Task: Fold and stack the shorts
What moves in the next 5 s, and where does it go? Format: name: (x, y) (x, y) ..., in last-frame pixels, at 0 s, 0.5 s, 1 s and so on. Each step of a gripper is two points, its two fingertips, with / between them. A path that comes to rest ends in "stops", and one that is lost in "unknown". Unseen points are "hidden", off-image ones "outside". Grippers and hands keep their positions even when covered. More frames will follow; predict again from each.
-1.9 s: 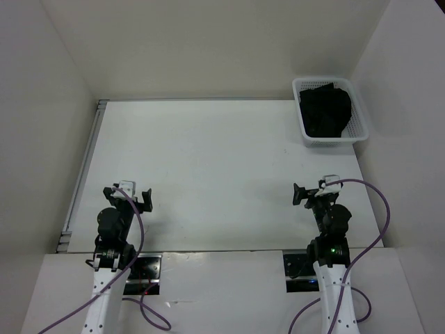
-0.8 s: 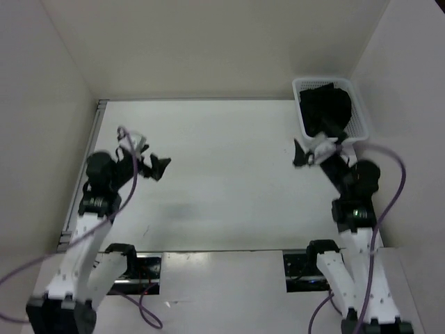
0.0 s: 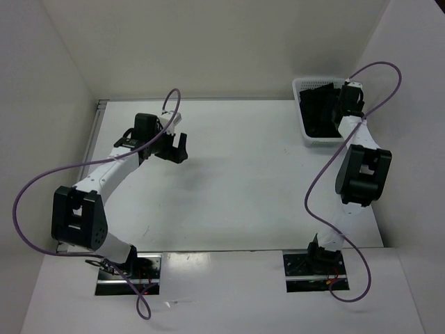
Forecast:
black shorts: (325, 110) (324, 109) (322, 104) (304, 89) (250, 103) (215, 155) (207, 168) (208, 168) (209, 146) (198, 111) (213, 155)
robot's left gripper: (169, 149)/(187, 156) (169, 152)/(187, 159) (168, 150)/(186, 157) (152, 136)/(174, 144) (119, 131)/(145, 135) (154, 156)/(174, 163) (173, 134)/(192, 141) (190, 134)/(205, 140) (191, 128)/(191, 128) (117, 76)/(117, 76) (146, 180)/(148, 181)
robot's right gripper: (326, 117)/(346, 122) (316, 127)/(332, 131) (330, 113)/(330, 113) (326, 7)/(326, 7) (235, 41)/(249, 43) (247, 130)/(256, 128) (238, 141)/(252, 137) (239, 142)/(245, 140) (243, 125)/(243, 125) (261, 57)/(261, 57) (267, 153)/(267, 153)

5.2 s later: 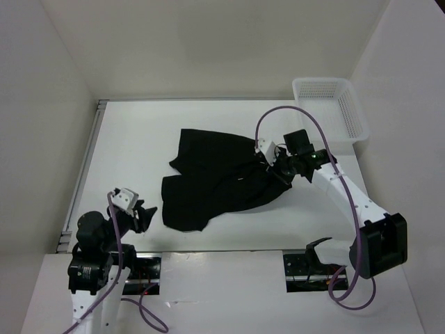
black shorts: (221, 178) (222, 179) (222, 179) (223, 180) (223, 182) (219, 169) (214, 149) (212, 153) (211, 191) stops
robot's left gripper: (145, 199)/(157, 206) (163, 194)/(179, 203) (179, 200)/(194, 213) (185, 211)/(195, 221) (195, 221)/(197, 223) (191, 204)/(191, 204) (126, 89)/(126, 89) (156, 184)/(156, 184) (154, 195)/(170, 203) (153, 180)/(169, 184) (166, 183)/(166, 183)
robot's right gripper: (275, 176)/(275, 176) (282, 188)/(282, 188) (284, 193)/(284, 193) (284, 195)/(284, 195) (286, 195)/(286, 195) (280, 178)/(280, 178) (257, 74)/(257, 74) (273, 177)/(274, 173) (273, 189)/(277, 175) (268, 200)/(272, 189) (260, 217)/(261, 205)

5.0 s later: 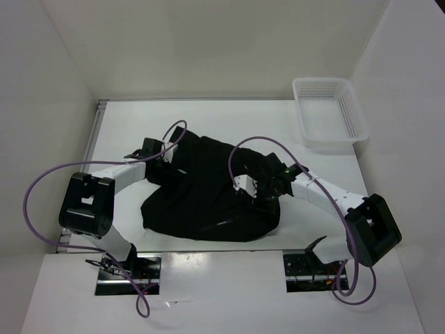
black shorts: (211, 191) (200, 179) stops
robot's left gripper: (166, 183)/(166, 183) (157, 155)/(157, 155) (137, 154)/(154, 156) (134, 179)/(152, 181) (126, 195)/(145, 198) (126, 195)/(145, 198) (128, 194)/(147, 196) (129, 192)/(148, 194) (130, 192)/(149, 194) (138, 185)/(158, 188) (150, 189)/(151, 189)
robot's right gripper: (260, 214)/(261, 202) (259, 222)/(259, 217) (257, 196)/(257, 194) (251, 158)/(255, 154) (249, 152)/(256, 149) (250, 154)/(258, 151) (254, 162)/(254, 162) stops

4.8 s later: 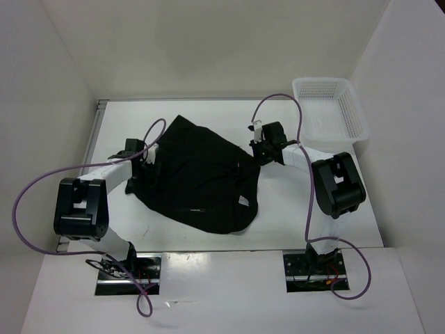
black shorts: (195, 177) (198, 180) (196, 187) (201, 189) (202, 188) (210, 161) (208, 139) (202, 121) (188, 147) (197, 162) (195, 163)
robot's left gripper: (144, 187)/(157, 188) (142, 201)/(146, 202) (141, 161)/(160, 164) (176, 123)/(193, 127) (185, 125)/(196, 128) (179, 118)/(179, 118) (113, 49)/(113, 49) (98, 68)/(98, 68) (123, 82)/(123, 82) (154, 103)/(154, 103) (139, 121)/(150, 122)
robot's right gripper: (255, 161)/(255, 161) (254, 154)/(254, 154) (242, 172)/(242, 172) (248, 178)/(248, 178) (249, 177)/(249, 177) (249, 135)/(249, 135) (250, 81)/(250, 81) (255, 77)/(255, 77) (246, 106)/(246, 106) (240, 113)/(250, 108) (248, 126)/(258, 120)

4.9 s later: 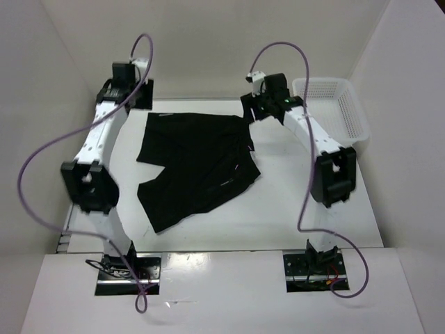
black shorts: (195, 163) (195, 163) (194, 163) (195, 160) (196, 160) (196, 163) (196, 162) (195, 155) (195, 134) (199, 142) (199, 171)
robot's left gripper: (140, 104)/(153, 105) (140, 191)/(153, 193) (144, 183)/(154, 186) (142, 166)/(142, 166) (138, 155)/(147, 156) (141, 204)/(152, 205) (144, 204)/(153, 206) (151, 203)/(151, 203) (114, 84)/(114, 84) (130, 179)/(130, 179) (137, 214)/(137, 214)
robot's right gripper: (244, 118)/(257, 112) (252, 177)/(261, 170) (248, 180)/(255, 174) (256, 181)/(256, 181) (262, 191)/(263, 191) (263, 192)/(264, 188) (262, 188)/(265, 182) (263, 184)/(263, 184) (258, 86)/(258, 86) (263, 164)/(263, 164) (268, 201)/(268, 201)

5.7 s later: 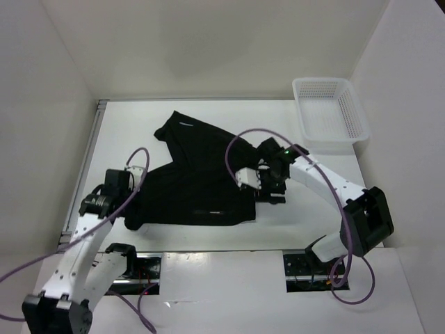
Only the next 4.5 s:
robot's left gripper: (124, 208)/(139, 211) (129, 173)/(144, 175) (140, 176)/(144, 177) (141, 166)/(141, 166) (133, 166)/(142, 167) (137, 217)/(147, 221) (143, 201)/(153, 205) (160, 134)/(174, 137) (163, 131)/(174, 133) (163, 144)/(163, 144)
robot's right gripper: (273, 204)/(271, 186) (246, 212)/(241, 197) (252, 221)/(251, 219) (255, 224)/(255, 224) (246, 217)/(242, 200) (243, 149)/(256, 141) (247, 138)/(261, 133) (248, 142)/(261, 140) (250, 149)/(262, 147) (249, 159)/(260, 155)

